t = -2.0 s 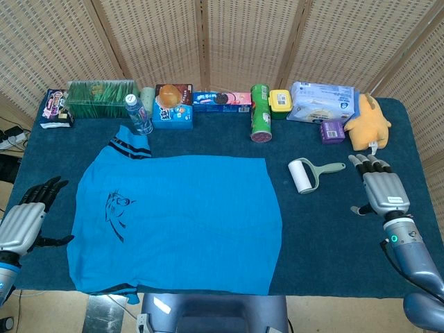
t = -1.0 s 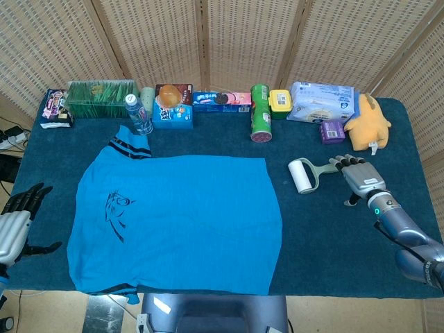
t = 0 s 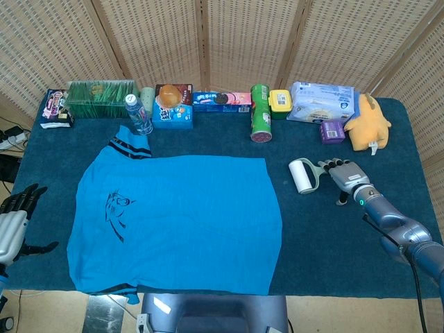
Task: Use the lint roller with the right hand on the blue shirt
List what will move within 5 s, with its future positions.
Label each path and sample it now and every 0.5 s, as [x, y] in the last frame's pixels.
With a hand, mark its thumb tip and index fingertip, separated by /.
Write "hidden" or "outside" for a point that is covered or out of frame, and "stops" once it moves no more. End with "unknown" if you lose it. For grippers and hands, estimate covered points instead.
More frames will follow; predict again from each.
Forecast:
left robot hand: [58, 243]/[47, 187] [56, 235]/[46, 179] [58, 234]/[47, 178] [58, 232]/[47, 177] [58, 233]/[47, 177] [58, 234]/[47, 178] [56, 233]/[45, 178] [55, 234]/[43, 178] stops
right robot hand: [337, 203]/[319, 163] [339, 206]/[323, 168] [338, 205]/[325, 173] [335, 198]/[330, 176] [338, 194]/[330, 173] [338, 190]/[327, 170] [334, 189]/[324, 169] [329, 189]/[322, 167] [324, 187]/[319, 168] [321, 183]/[317, 169] [321, 181]/[318, 170]

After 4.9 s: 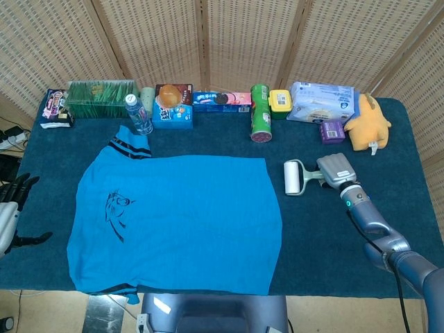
white lint roller with green handle: [306, 176] [307, 177] [309, 172] [299, 181] [289, 190] [285, 198] [282, 196] [276, 199] [263, 199] [244, 201] [223, 205]
left robot hand: [52, 233]/[39, 178] [57, 232]/[44, 176] [62, 232]/[51, 177] [66, 233]/[55, 178] [66, 234]/[55, 180] [61, 237]/[50, 182] [60, 238]/[48, 184] [60, 237]/[48, 183] [60, 238]/[47, 184] [60, 240]/[47, 187] [58, 242]/[44, 190]
right robot hand: [321, 181]/[318, 170] [321, 181]/[318, 170] [324, 178]/[321, 166] [314, 182]/[310, 170] [304, 190]/[299, 179] [301, 200]/[295, 188] [296, 200]/[289, 188] [284, 201]/[278, 191] [269, 202]/[263, 194] [249, 204]/[243, 196] [229, 208]/[223, 200]

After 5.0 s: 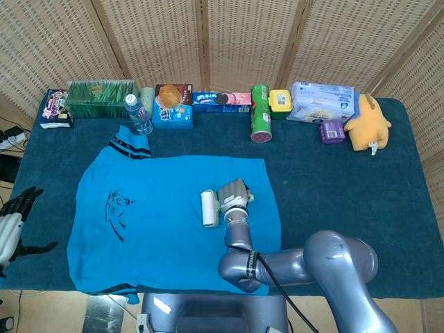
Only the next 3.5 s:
white lint roller with green handle: [223, 205] [213, 208] [241, 204] [271, 198] [295, 194] [298, 183] [309, 182] [323, 190]
left robot hand: [58, 242]/[44, 190] [56, 243]/[41, 192] [64, 242]/[53, 189] [70, 240]/[61, 187] [73, 239]/[65, 185] [66, 239]/[57, 185] stops
right robot hand: [229, 208]/[223, 200] [219, 211]/[212, 203] [246, 205]/[240, 198] [274, 199]/[267, 192] [296, 194]/[289, 186] [307, 185]/[299, 175] [325, 187]/[314, 169] [341, 197]/[326, 169]

